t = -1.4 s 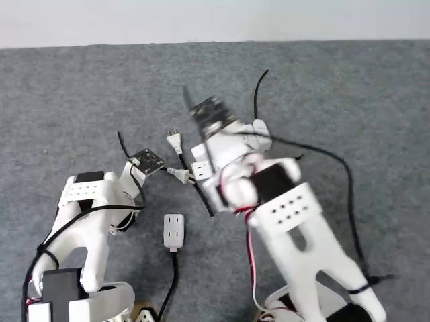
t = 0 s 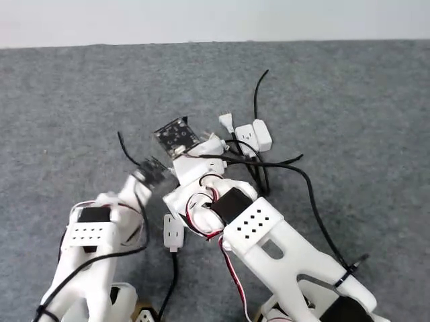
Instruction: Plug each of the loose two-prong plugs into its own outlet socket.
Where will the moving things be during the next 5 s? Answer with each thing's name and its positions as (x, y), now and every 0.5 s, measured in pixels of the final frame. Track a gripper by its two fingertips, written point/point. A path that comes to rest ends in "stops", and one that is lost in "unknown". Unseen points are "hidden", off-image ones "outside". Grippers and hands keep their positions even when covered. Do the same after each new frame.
white two-prong plug with black cord: (186, 203) (182, 205) (177, 208) (174, 209) (175, 207) (175, 204) (180, 208) (195, 202) (221, 189) (227, 187) (227, 187)
left gripper: (120, 228)/(128, 235) (110, 220)/(122, 223) (101, 211)/(115, 210) (94, 205)/(110, 200) (94, 205)/(110, 200) (94, 205)/(110, 200) (94, 205)/(110, 200) (101, 210)/(118, 209) (147, 226)/(167, 229) (161, 228)/(187, 231) (165, 228)/(190, 232)
right gripper: (181, 211)/(192, 205) (176, 212)/(188, 207) (172, 214)/(184, 209) (169, 215)/(181, 211) (169, 213)/(182, 209) (170, 210)/(182, 207) (174, 212)/(187, 209) (189, 205)/(201, 201) (215, 193)/(227, 190) (221, 191)/(233, 188) (221, 191)/(233, 188)

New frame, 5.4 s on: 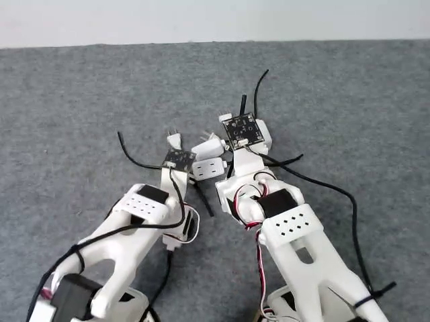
white outlet socket with black cord: (174, 232) (176, 203) (177, 206) stops
white two-prong plug with black cord: (227, 187) (228, 187) (227, 187) (217, 187) (195, 186) (180, 186) (175, 187) (178, 190) (183, 197) hidden hidden
left gripper: (165, 219)/(187, 225) (166, 195)/(189, 195) (166, 198)/(190, 198) (148, 200)/(172, 200) (116, 196)/(139, 194) (108, 188)/(131, 185) (108, 187)/(130, 186) (112, 194)/(133, 199) (123, 210)/(139, 223) (126, 220)/(139, 235) (121, 221)/(136, 233)
right gripper: (221, 191)/(233, 188) (222, 191)/(234, 188) (221, 191)/(233, 188) (212, 191)/(224, 187) (189, 189)/(202, 185) (174, 189)/(186, 185) (169, 190)/(181, 186) (173, 194)/(184, 188) (177, 203)/(187, 195) (176, 202)/(187, 195) (174, 200)/(185, 194)

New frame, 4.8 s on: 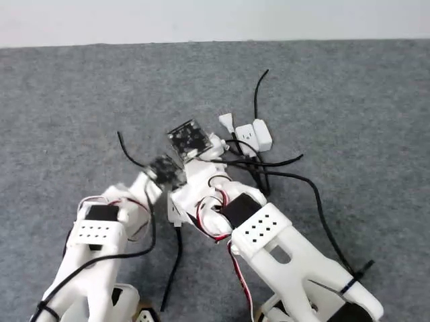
white two-prong plug with black cord: hidden hidden hidden (177, 198) (176, 198) (176, 198) (177, 199) (177, 199) (177, 200) (194, 197) (237, 189)
left gripper: (122, 223)/(137, 236) (118, 219)/(134, 228) (114, 215)/(131, 220) (110, 213)/(128, 216) (110, 213)/(128, 216) (110, 213)/(128, 216) (107, 211)/(126, 214) (100, 208)/(119, 208) (93, 205)/(112, 203) (89, 203)/(108, 200) (89, 202)/(108, 199)
right gripper: (174, 199)/(185, 194) (173, 200)/(185, 195) (172, 201)/(184, 196) (171, 201)/(183, 196) (170, 201)/(182, 196) (170, 201)/(182, 196) (171, 202)/(183, 197) (170, 203)/(183, 198) (170, 204)/(183, 199) (187, 202)/(200, 197) (231, 194)/(244, 190)

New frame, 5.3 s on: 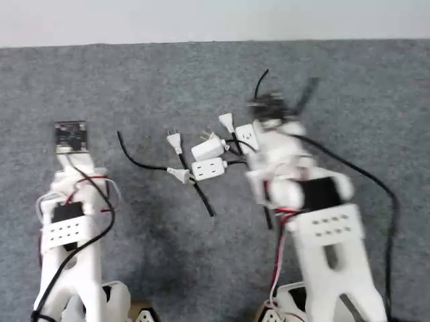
white outlet socket with black cord: hidden (373, 218) (372, 219) (372, 219) (371, 219) hidden hidden hidden (350, 223) stops
white two-prong plug with black cord: (263, 184) (352, 197) (371, 200) (371, 200) (367, 199) (361, 200) (359, 200) (359, 200) (343, 197) stops
white outlet socket with black cord: (209, 149) (209, 149) (209, 149) (209, 149) (209, 148) (208, 146) (207, 142) (208, 140) stops
left gripper: (89, 202)/(108, 199) (131, 200)/(155, 197) (196, 191)/(238, 179) (205, 178)/(236, 154) (205, 178)/(239, 158) (200, 175)/(229, 154) (205, 172)/(223, 152) (209, 174)/(237, 163) (204, 168)/(229, 146) (205, 173)/(235, 157) (206, 171)/(236, 157)
right gripper: (257, 189)/(270, 187) (346, 198)/(359, 199) (365, 199)/(378, 202) (365, 199)/(378, 202) (359, 199)/(372, 201) (351, 199)/(365, 199) (349, 199)/(363, 199) (349, 199)/(363, 199) (341, 198)/(361, 198) stops

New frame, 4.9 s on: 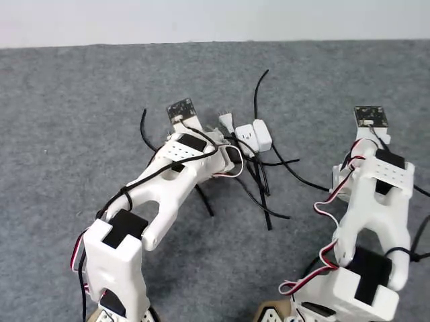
white outlet socket with black cord: (216, 166) (218, 159) (212, 152) (204, 147) (205, 147) (203, 151) (198, 161) (193, 170) (200, 193) (210, 220) (218, 233)
left gripper: (206, 172)/(238, 158) (207, 165)/(228, 154) (202, 160)/(220, 146) (195, 156)/(221, 135) (196, 156)/(217, 139) (194, 159)/(213, 147) (188, 165)/(208, 161) (183, 172)/(204, 176) (183, 190)/(203, 196) (185, 210)/(204, 217) (193, 227)/(208, 238)

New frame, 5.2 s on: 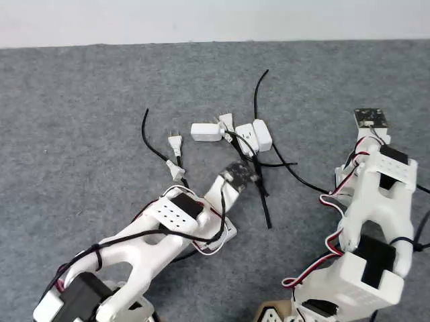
white two-prong plug with black cord: (343, 199) (343, 199) (343, 199) (343, 199) (343, 199) (342, 199) (341, 201) (338, 206) stops
white outlet socket with black cord: (220, 234) (220, 234) (220, 234) (219, 234) (219, 220) (216, 195) (207, 194) (210, 196) stops
left gripper: (198, 232)/(211, 246) (200, 231)/(217, 251) (204, 227)/(219, 250) (209, 224)/(224, 247) (211, 210)/(230, 226) (207, 187)/(231, 193) (196, 185)/(224, 186) (186, 189)/(219, 191) (136, 194)/(167, 191) (81, 196)/(110, 186) (68, 194)/(95, 182)
right gripper: (339, 195)/(360, 195) (341, 196)/(362, 196) (344, 197)/(365, 197) (346, 197)/(366, 197) (346, 197)/(366, 197) (346, 198)/(366, 198) (345, 199)/(365, 199) (340, 192)/(360, 190) (293, 171)/(312, 166) (210, 169)/(226, 159) (168, 181)/(181, 168)

